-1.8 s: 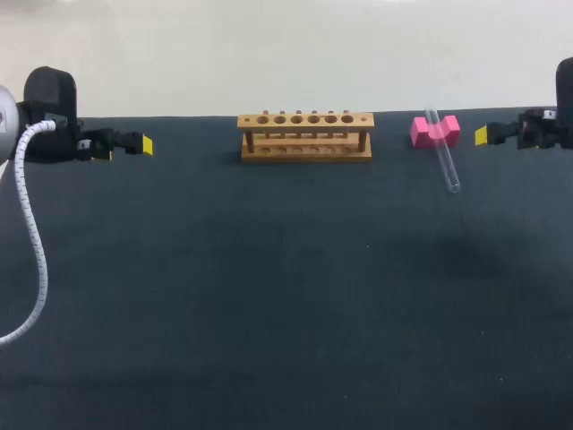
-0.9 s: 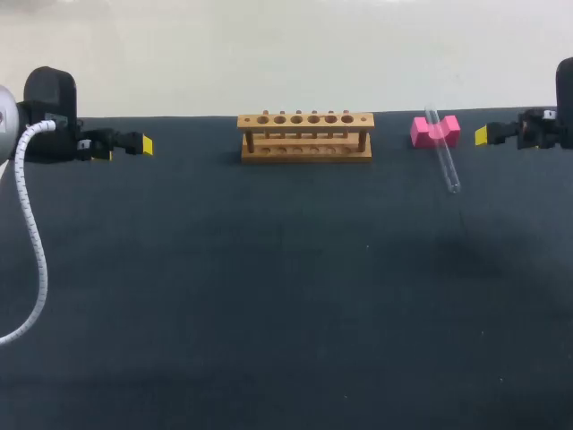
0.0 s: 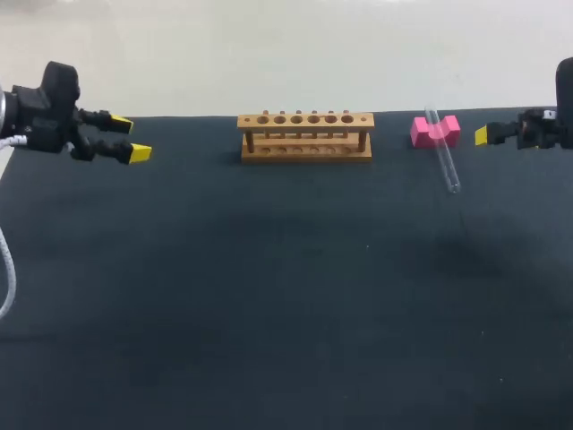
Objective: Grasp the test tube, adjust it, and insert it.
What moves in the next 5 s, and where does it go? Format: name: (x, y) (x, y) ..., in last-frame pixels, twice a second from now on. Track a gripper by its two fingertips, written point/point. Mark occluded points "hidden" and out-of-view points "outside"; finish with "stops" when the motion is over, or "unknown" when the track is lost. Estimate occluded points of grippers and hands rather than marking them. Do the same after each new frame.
robot's left gripper: (129, 130)/(148, 155) (163, 118)/(169, 148) (178, 117)/(182, 145) (179, 120)/(186, 148) stops
robot's right gripper: (479, 142)/(519, 146) (479, 142)/(519, 146) (479, 142)/(519, 145) (479, 142)/(519, 145) (479, 142)/(519, 145) (457, 142)/(499, 142) (433, 142)/(478, 140) (414, 144)/(460, 142) (416, 150)/(463, 147) stops

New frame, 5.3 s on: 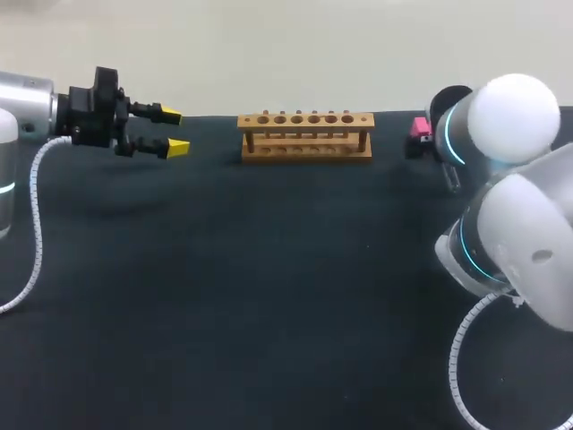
clear glass test tube: (442, 148) (442, 148) (442, 148) (442, 148) (442, 148) (444, 147) (441, 138) (414, 129) (378, 123) (345, 121) (326, 130)
robot's right gripper: (416, 153)/(464, 148) (422, 152)/(469, 148) (424, 152)/(470, 149) (420, 155)/(465, 152) (431, 155)/(452, 153) (437, 154)/(448, 153) (435, 146)/(447, 146) (410, 132)/(422, 133) (372, 134)/(385, 135) (340, 132)/(352, 132) (318, 141)/(330, 142)

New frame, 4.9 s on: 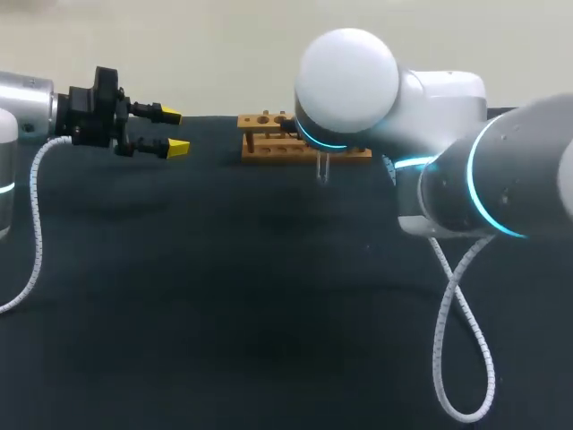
clear glass test tube: (326, 131) (324, 129) (324, 130) (323, 131) (322, 142) (321, 150) (326, 143) (332, 136) (338, 130) (351, 127) (360, 127)
robot's right gripper: (320, 140)/(332, 141) (316, 141)/(328, 142) (316, 141)/(327, 141) (315, 143)/(326, 144) (315, 150)/(326, 151) (315, 154)/(326, 155) (314, 156)/(325, 157) (313, 146)/(325, 147) (328, 137)/(340, 139) (343, 135)/(356, 137) (349, 134)/(362, 136)

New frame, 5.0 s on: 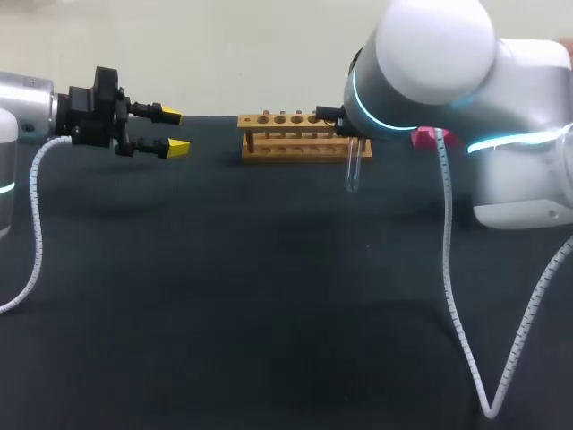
clear glass test tube: (360, 127) (359, 125) (357, 121) (355, 120) (347, 124) (334, 128) (331, 131) (327, 135) (326, 142) (326, 151) (324, 154)
robot's right gripper: (349, 134)/(362, 136) (349, 135)/(362, 137) (349, 136)/(362, 137) (349, 135)/(362, 137) (346, 137)/(358, 137) (328, 139)/(340, 139) (327, 144)/(338, 144) (324, 145)/(335, 145) (322, 150)/(334, 150) (321, 154)/(332, 154) (318, 156)/(329, 157)

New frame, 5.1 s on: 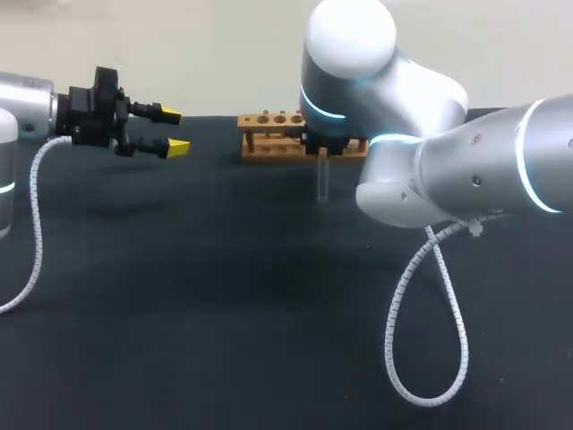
clear glass test tube: (324, 155) (330, 144) (336, 133) (343, 130) (349, 128) (352, 128) (352, 128) (352, 128) (347, 119) (343, 107) (339, 88)
robot's right gripper: (318, 156)/(329, 157) (320, 150)/(331, 151) (329, 139)/(341, 141) (338, 137)/(350, 139) (338, 134)/(351, 136) (341, 135)/(353, 137) (341, 135)/(353, 138) (341, 135)/(353, 138) (341, 131)/(354, 133) (335, 115)/(348, 117) (332, 96)/(345, 98)

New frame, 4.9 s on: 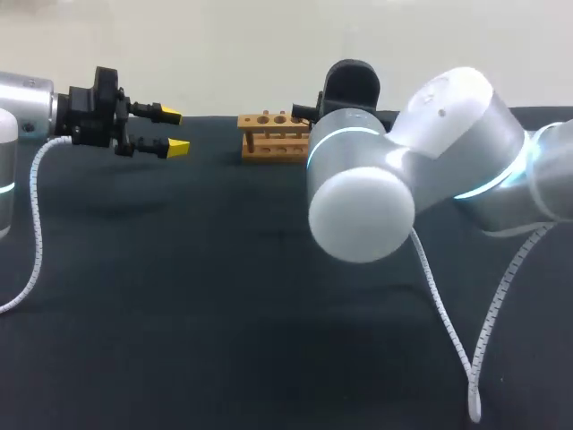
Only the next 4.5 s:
clear glass test tube: (340, 92) (336, 70) (329, 62) (333, 62) (336, 63) (336, 66) (336, 72) (334, 82) (332, 93) (330, 104)
robot's right gripper: (333, 100)/(345, 102) (328, 78)/(341, 80) (324, 69)/(336, 70) (329, 64)/(341, 66) (331, 66)/(343, 67) (332, 70)/(343, 71) (333, 75)/(344, 76) (332, 83)/(343, 85) (331, 92)/(343, 93) (329, 96)/(342, 98)

